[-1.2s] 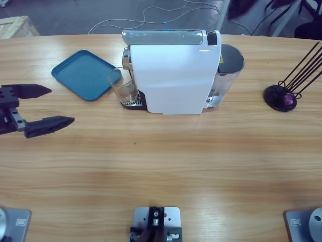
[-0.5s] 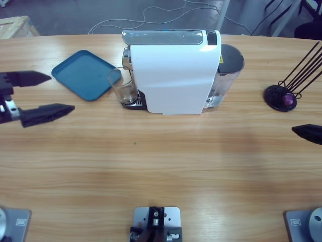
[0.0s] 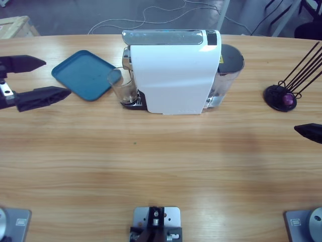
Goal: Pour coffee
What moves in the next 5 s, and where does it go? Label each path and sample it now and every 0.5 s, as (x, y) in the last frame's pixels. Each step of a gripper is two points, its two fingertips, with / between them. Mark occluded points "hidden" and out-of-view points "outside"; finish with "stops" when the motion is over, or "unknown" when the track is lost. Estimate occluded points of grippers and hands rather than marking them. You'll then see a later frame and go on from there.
left gripper: (46, 63)/(71, 91) (48, 65)/(73, 92) (50, 67)/(75, 94) (52, 66)/(77, 94) (53, 65)/(78, 94) (63, 59)/(85, 91) (90, 55)/(104, 86) (111, 57)/(122, 85) (117, 64)/(126, 89) (119, 65)/(128, 90) (119, 65)/(128, 89)

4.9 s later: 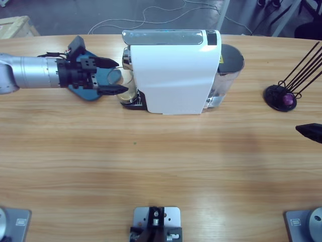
clear glass cup: (123, 86) (123, 86) (120, 83) (113, 76) (69, 59) (75, 66) stops
left gripper: (119, 65)/(128, 89) (120, 67)/(129, 90) (117, 67)/(127, 87) (108, 62)/(121, 78) (68, 51)/(75, 55) (74, 57)/(82, 62) (53, 66)/(62, 77) (31, 75)/(42, 92) (14, 82)/(26, 104) outside outside
right gripper: (295, 127)/(296, 129) (295, 127)/(296, 129) (295, 127)/(296, 129) (295, 127)/(296, 129) (295, 129)/(296, 131) (295, 129)/(296, 131) (301, 129)/(302, 130) (307, 128)/(308, 130) (313, 128)/(314, 130) (319, 127)/(320, 129) outside

